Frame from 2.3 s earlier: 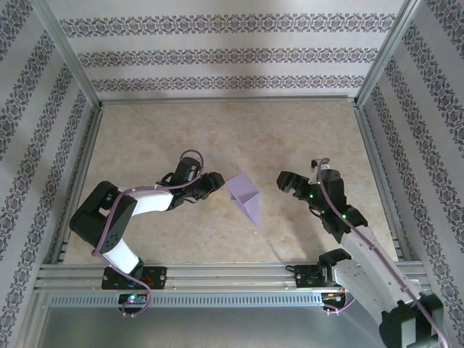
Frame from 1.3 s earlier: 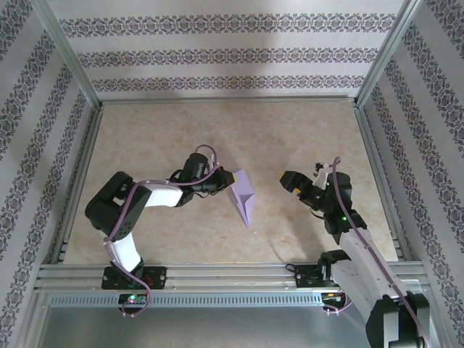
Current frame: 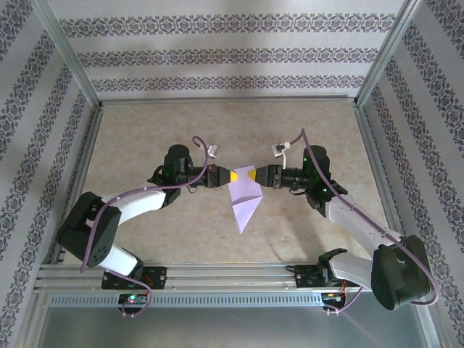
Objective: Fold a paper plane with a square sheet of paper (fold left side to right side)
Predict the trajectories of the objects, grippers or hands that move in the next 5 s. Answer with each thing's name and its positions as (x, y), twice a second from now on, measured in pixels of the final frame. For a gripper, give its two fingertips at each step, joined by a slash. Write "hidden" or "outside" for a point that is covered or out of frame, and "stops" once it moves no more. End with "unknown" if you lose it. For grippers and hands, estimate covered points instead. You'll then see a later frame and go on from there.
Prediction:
purple folded paper: (245, 194) (241, 196) (245, 199) (249, 200) (249, 202) (249, 202) (249, 202) (250, 201) (250, 201) (252, 196) (255, 192)
robot's left gripper: (237, 177)/(237, 177) (235, 179)/(236, 179) (210, 184)/(219, 184) (237, 199)/(246, 206) (248, 210)/(256, 218) (246, 211)/(253, 219) (247, 214)/(249, 216) (248, 216)/(249, 216) (249, 214)/(249, 214) (253, 209)/(253, 209) (256, 204)/(256, 204)
robot's right gripper: (248, 174)/(251, 174) (247, 175)/(247, 175) (249, 181)/(249, 182) (259, 180)/(259, 181) (261, 184)/(261, 184) (261, 183)/(261, 183) (262, 183)/(262, 183) (283, 178)/(293, 185) (290, 184)/(300, 190) (275, 189)/(284, 194) (261, 189)/(269, 193)

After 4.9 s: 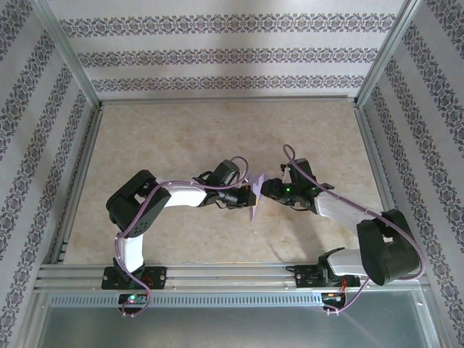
robot's left gripper: (256, 203)/(257, 203) (258, 202)/(258, 202) (258, 203)/(259, 202) (258, 204)/(259, 204) (253, 201)/(257, 199) (251, 199)/(254, 197) (253, 198)/(253, 198) (251, 196)/(251, 196) stops
robot's right gripper: (262, 190)/(270, 194) (258, 186)/(266, 190) (258, 186)/(265, 190) (257, 187)/(264, 190) stops

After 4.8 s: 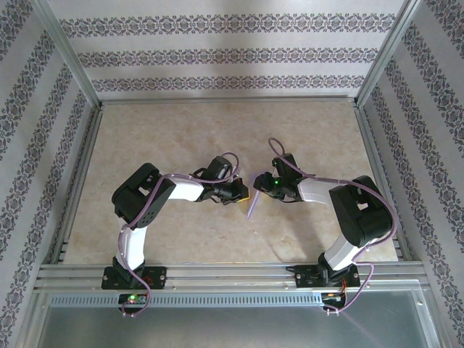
robot's left gripper: (249, 196)/(249, 196) (249, 197)/(249, 197) (249, 197)/(249, 197) (249, 197)/(249, 197) (249, 197)/(249, 197) (249, 197)/(249, 197) (247, 196)/(249, 195) (250, 189)/(250, 189) (254, 201)/(255, 201) (253, 206)/(253, 206) (252, 206)/(252, 206)

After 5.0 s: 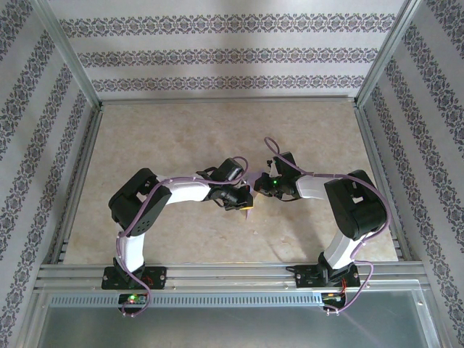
robot's right gripper: (255, 189)/(255, 189) (255, 189)/(255, 189) (255, 189)/(255, 189) (255, 188)/(255, 188) (258, 194)/(258, 194) (253, 194)/(253, 194) (252, 193)/(252, 193) (255, 188)/(256, 188) (262, 178)/(262, 178) (270, 166)/(270, 167) (268, 173)/(268, 173)

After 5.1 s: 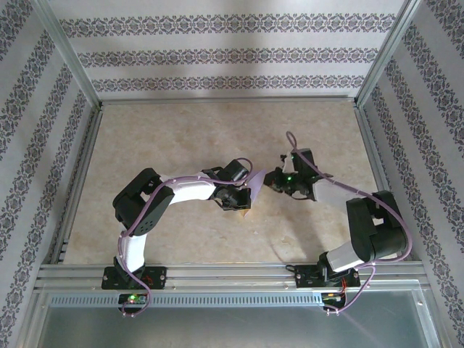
robot's left gripper: (248, 209)/(248, 209) (248, 209)/(248, 209) (248, 209)/(248, 209) (251, 202)/(251, 202) (248, 214)/(248, 213) (250, 212)/(250, 212) (249, 213)/(249, 213) (249, 213)/(249, 213) (248, 214)/(248, 214) (247, 215)/(247, 214) (246, 218)/(246, 218)
robot's right gripper: (263, 182)/(263, 182) (250, 195)/(250, 195) (250, 198)/(250, 198) (249, 198)/(249, 198) (248, 198)/(248, 198) stops

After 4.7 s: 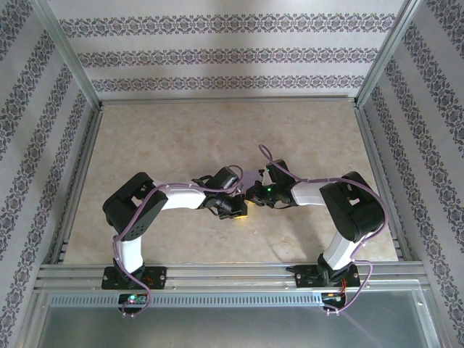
purple folded paper: (249, 189) (249, 189) (249, 189) (249, 189) (249, 189) (249, 189) (249, 189) (249, 189) (248, 186) (245, 173) (241, 169)
robot's left gripper: (246, 216)/(246, 216) (246, 220)/(246, 220) (245, 209)/(245, 209) (246, 212)/(246, 212) (247, 211)/(248, 211) (244, 221)/(244, 221) (225, 196)/(229, 195) (202, 188)/(208, 187) (199, 190)/(205, 188) (189, 185)/(197, 182) (202, 175)/(208, 171)
robot's right gripper: (245, 199)/(246, 199) (245, 199)/(245, 199) (245, 199)/(245, 199) (245, 199)/(245, 199) (245, 199)/(245, 199) (244, 199)/(244, 199) (244, 178)/(256, 182) (242, 190)/(256, 189) (250, 189)/(254, 189) (253, 172)/(253, 172) (247, 174)/(247, 174)

